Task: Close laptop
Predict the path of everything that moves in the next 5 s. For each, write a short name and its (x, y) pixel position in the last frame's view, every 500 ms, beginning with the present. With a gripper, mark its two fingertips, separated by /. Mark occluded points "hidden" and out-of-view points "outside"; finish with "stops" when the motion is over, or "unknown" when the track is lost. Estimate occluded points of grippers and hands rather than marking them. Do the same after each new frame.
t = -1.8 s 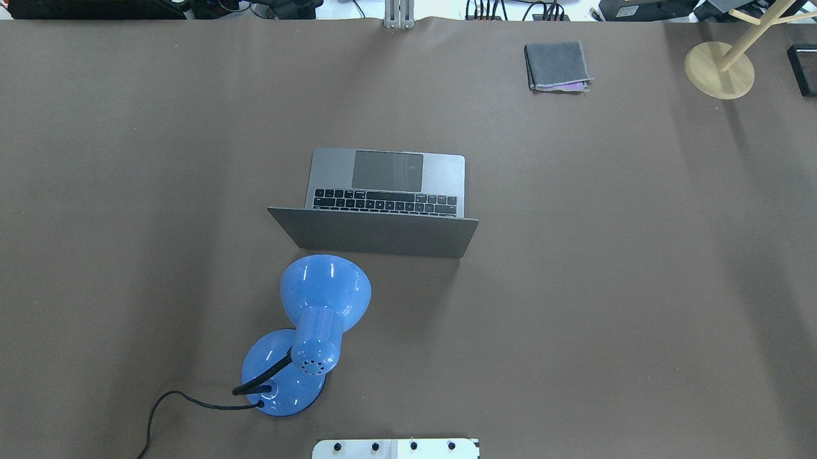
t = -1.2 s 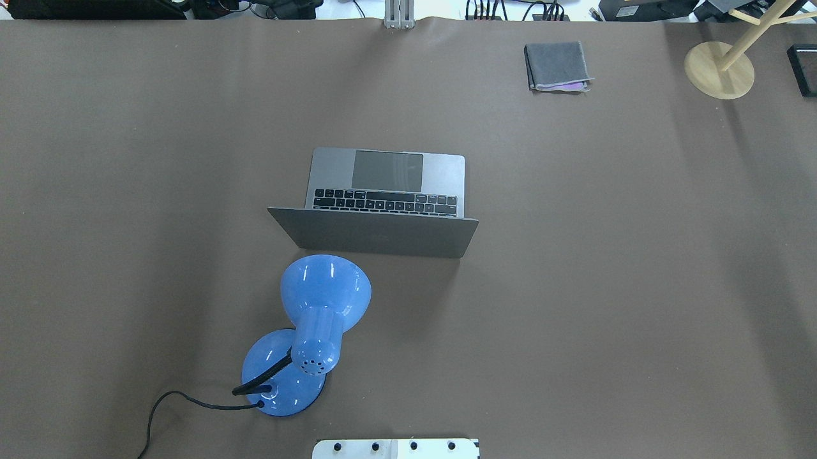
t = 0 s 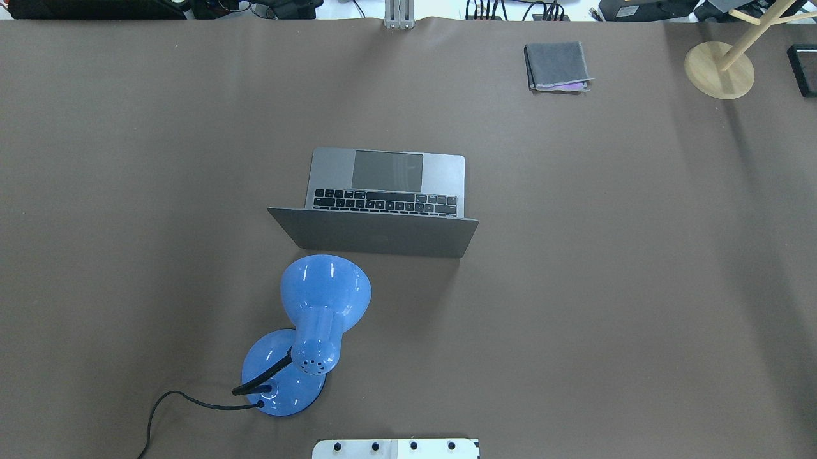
robot's left gripper: outside outside outside outside outside (68, 158)/(94, 168) (148, 187)/(160, 190) (219, 227)/(219, 227) (273, 253)/(273, 253) (288, 251)/(288, 251) (288, 243)/(288, 243)
robot's right gripper: outside outside outside outside (682, 208)/(719, 211) (604, 253)/(639, 258) (579, 292)/(582, 293) (535, 304)/(535, 304) (482, 297)/(482, 297) (461, 284)/(461, 284) (462, 253)/(462, 253)

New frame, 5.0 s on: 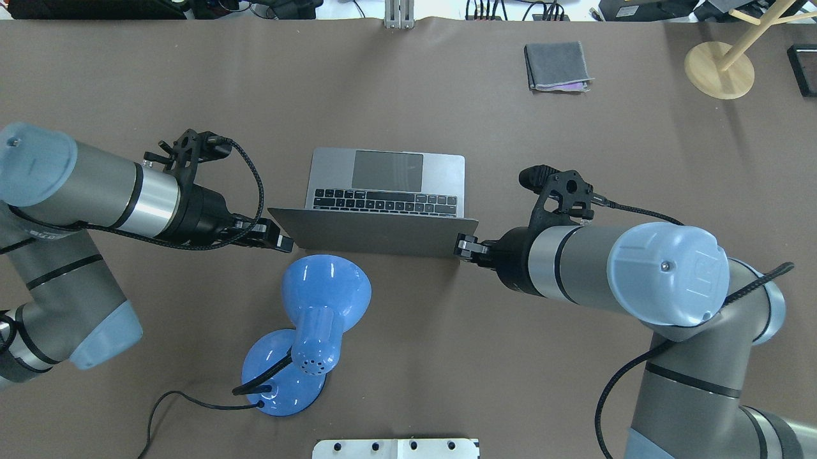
robot's left gripper: (289, 244)/(289, 244) (288, 221)/(288, 221) (289, 196)/(289, 196) (299, 173)/(299, 173) (313, 154)/(313, 154) (313, 149)/(313, 149) (284, 142)/(286, 142) (155, 138)/(193, 145) outside/(6, 134) outside outside
robot's right gripper: (463, 253)/(463, 253) (455, 240)/(455, 240) (458, 206)/(458, 206) (455, 176)/(455, 176) (450, 177)/(450, 177) (451, 169)/(451, 169) (477, 158)/(478, 158) (556, 148)/(588, 152) (717, 172)/(771, 168) outside outside

